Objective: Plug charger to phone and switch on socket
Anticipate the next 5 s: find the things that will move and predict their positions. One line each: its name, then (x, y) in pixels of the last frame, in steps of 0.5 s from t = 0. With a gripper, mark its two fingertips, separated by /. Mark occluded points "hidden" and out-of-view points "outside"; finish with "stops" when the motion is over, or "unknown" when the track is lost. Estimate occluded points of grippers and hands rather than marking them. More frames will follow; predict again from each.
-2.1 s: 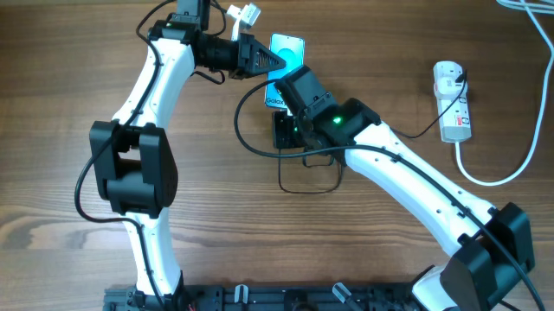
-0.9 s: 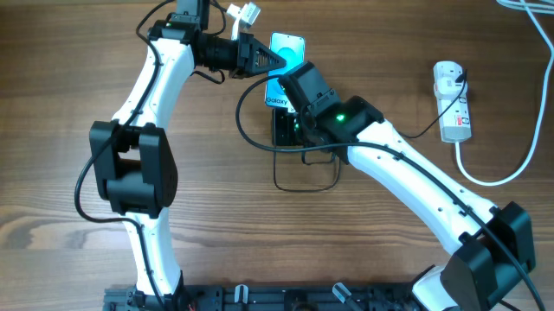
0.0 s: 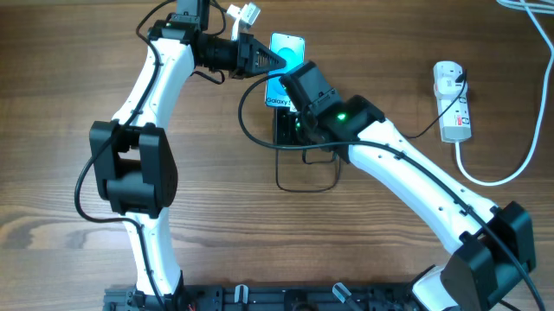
blue-screen Galaxy phone: (285, 70) (283, 70) (282, 69) (277, 79) (270, 92) (270, 115) (283, 127) (280, 125) (278, 128) stops
robot's left gripper: (284, 64)/(284, 64) (283, 65)/(283, 65) (282, 64)/(282, 64) (282, 64)/(282, 64) (282, 67)/(282, 67) (271, 115)/(272, 115) (284, 120)/(284, 120) (279, 120)/(283, 119) (272, 123)/(281, 120) (264, 126)/(281, 122) (216, 89)/(257, 83)
robot's right gripper: (281, 127)/(281, 127) (279, 126)/(279, 126) (280, 125)/(280, 125) (280, 124)/(281, 124) (277, 101)/(302, 102) (301, 125)/(342, 131) (299, 125)/(340, 131) (298, 124)/(339, 130) (298, 125)/(340, 131) (307, 128)/(349, 134) (401, 97)/(438, 121)

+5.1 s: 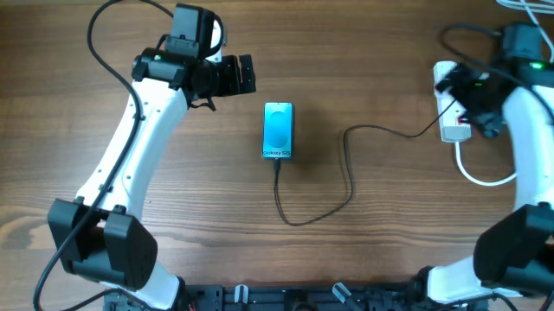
robot's right gripper: (440, 92)/(474, 122) (475, 95)/(501, 128) (470, 102)/(494, 132) (465, 100)/(491, 129) (462, 101)/(489, 130) (477, 109)/(506, 144) (453, 144)/(488, 180) (455, 153)/(493, 185) (456, 153)/(495, 186) (393, 159)/(440, 153) (394, 158)/(442, 152)

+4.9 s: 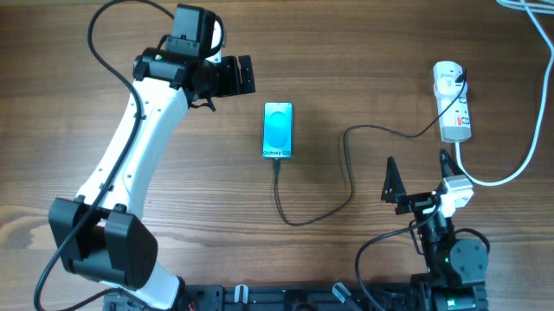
robot's left gripper: (210, 85)/(252, 80) (210, 85)/(252, 80) (210, 85)/(252, 80) (210, 85)/(252, 80) (210, 85)/(252, 80) (209, 87)/(251, 81) (192, 114)/(237, 109) (169, 149)/(213, 148) (165, 175)/(210, 180) (156, 174)/(195, 169) (147, 167)/(190, 162)

